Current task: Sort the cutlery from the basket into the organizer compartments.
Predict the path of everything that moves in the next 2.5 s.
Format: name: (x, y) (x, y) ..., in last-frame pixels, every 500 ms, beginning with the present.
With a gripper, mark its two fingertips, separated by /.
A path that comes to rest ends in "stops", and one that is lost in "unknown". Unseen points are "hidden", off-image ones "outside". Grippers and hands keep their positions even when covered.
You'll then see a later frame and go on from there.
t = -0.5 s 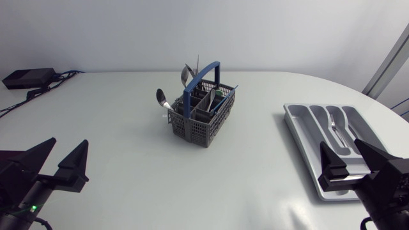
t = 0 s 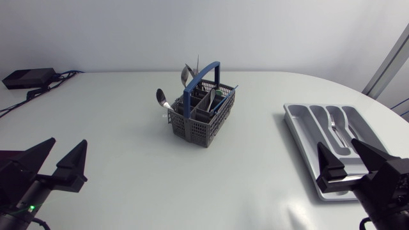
robot's left gripper: (59, 142)/(92, 145) (71, 115)/(102, 119) (127, 113)/(151, 123) (175, 102)/(195, 112) (189, 100)/(195, 103) (179, 114)/(182, 116)
robot's right gripper: (316, 144)/(352, 141) (313, 129)/(349, 125) (294, 128)/(326, 122) (284, 134)/(312, 122) (282, 136)/(310, 123) (283, 138)/(311, 124)

